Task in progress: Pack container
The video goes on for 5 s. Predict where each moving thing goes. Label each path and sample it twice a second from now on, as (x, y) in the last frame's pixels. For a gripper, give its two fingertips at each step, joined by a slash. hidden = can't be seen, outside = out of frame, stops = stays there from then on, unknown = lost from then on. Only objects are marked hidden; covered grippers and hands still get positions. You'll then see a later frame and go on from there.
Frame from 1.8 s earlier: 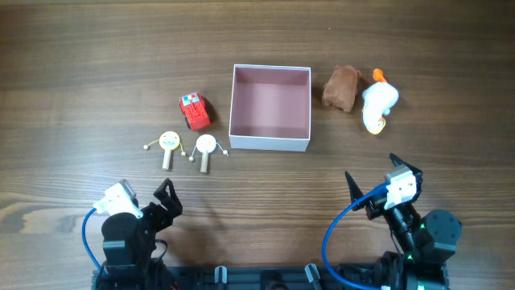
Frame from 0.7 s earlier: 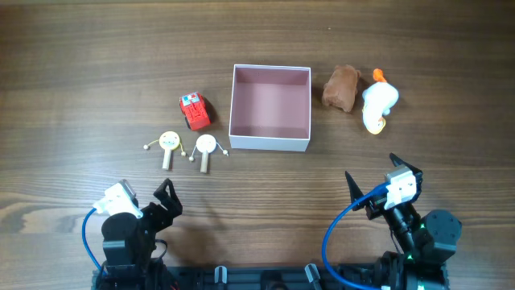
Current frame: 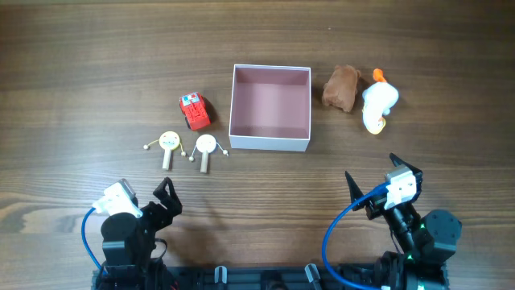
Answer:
brown plush animal: (341, 88) (341, 88) (341, 88) (341, 88) (341, 88) (346, 87) (350, 86) (327, 79) (275, 80) (252, 95) (252, 96)
robot's left gripper: (137, 197)/(169, 180) (137, 191)/(169, 174) (131, 158)/(169, 143) (126, 124)/(166, 109) stops
robot's right gripper: (348, 172)/(389, 155) (351, 164)/(389, 152) (360, 128)/(394, 128) (365, 77)/(397, 83) (326, 73)/(360, 82) (329, 84)/(359, 95) (346, 89)/(352, 91) (338, 53)/(346, 54) (263, 98)/(270, 99) (239, 94)/(262, 94) (267, 63)/(302, 64)

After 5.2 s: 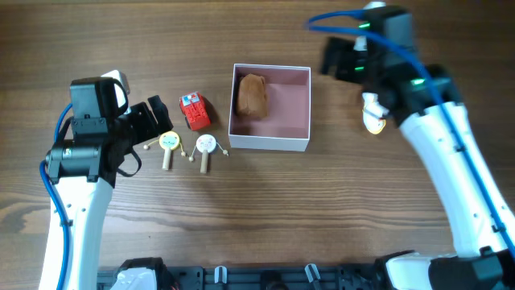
white plush duck: (378, 102) (378, 102) (380, 102) (322, 63) (284, 93) (282, 99) stops
robot's left gripper: (126, 124)/(166, 109) (126, 124)/(166, 109) (126, 124)/(166, 109) (126, 124)/(166, 109) (126, 124)/(166, 109) (126, 124)/(166, 109) (126, 124)/(166, 109) (136, 120)/(170, 99) (166, 113)/(199, 94) (176, 113)/(207, 101) (183, 118)/(203, 112)
robot's right gripper: (336, 52)/(379, 62) (368, 95)/(403, 110) (372, 110)/(379, 113) (312, 74)/(321, 76) (280, 101)/(288, 103) (269, 100)/(296, 102) (289, 64)/(331, 65) (363, 73)/(402, 90) (363, 79)/(399, 96) stops

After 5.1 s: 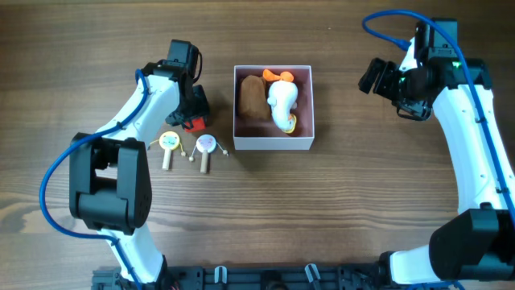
red toy truck: (192, 114) (195, 100) (232, 104) (282, 119) (283, 123) (270, 126) stops
white rattle drum: (206, 151) (206, 151) (206, 151) (206, 151) (206, 151) (206, 151) (206, 151) (206, 151) (206, 151) (205, 151) (229, 88)
robot's left gripper: (184, 117)/(202, 112) (187, 113)/(202, 109) (232, 87)/(248, 96) (274, 109)/(279, 125) (279, 94)/(292, 131) (239, 88)/(267, 122) (174, 132)/(202, 132) (202, 163)/(215, 160) (205, 168)/(214, 167) (206, 168)/(208, 168) (227, 106)/(229, 106)

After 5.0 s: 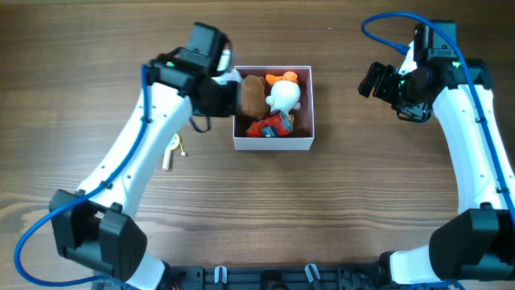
white rattle drum: (229, 88) (251, 101) hidden (247, 120) (247, 120) (247, 120) (247, 120) (247, 120) hidden hidden (243, 122)
yellow rattle drum: (168, 147) (168, 147) (168, 147) (168, 147) (168, 147) (168, 147) (168, 143) (220, 81) (257, 105) (257, 108) (257, 112)
robot's left gripper: (227, 106)/(229, 106) (245, 117)/(247, 117) (223, 122)/(260, 132) (157, 129)/(199, 126) (159, 161)/(178, 154) (168, 164)/(175, 163) (171, 158)/(172, 158) (222, 100)/(224, 100) (251, 118)/(257, 121) (230, 110)/(265, 126) (136, 104)/(184, 97)
robot's right gripper: (362, 88)/(398, 106) (362, 88)/(398, 105) (362, 88)/(398, 105) (362, 88)/(398, 106) (362, 88)/(398, 106) (362, 89)/(398, 106) (362, 89)/(398, 106) (362, 89)/(398, 106) (362, 89)/(398, 106) (362, 90)/(398, 108) (354, 61)/(393, 63)

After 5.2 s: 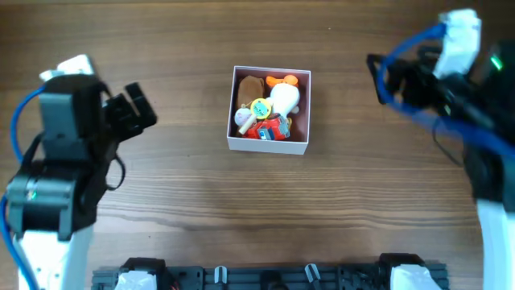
robot's left gripper: (92, 111)/(142, 91) (78, 116)/(128, 93) (79, 116)/(128, 93) (79, 116)/(128, 93) (79, 116)/(128, 93) (79, 116)/(128, 93) (79, 116)/(128, 93) (79, 116)/(128, 93) (78, 130)/(123, 106) (123, 166)/(163, 157) (131, 170)/(172, 167)
robot's right gripper: (370, 59)/(417, 50) (383, 100)/(437, 83) (378, 105)/(429, 92) (372, 152)/(425, 132) (352, 170)/(395, 156) (347, 176)/(388, 162) (346, 179)/(385, 165) stops

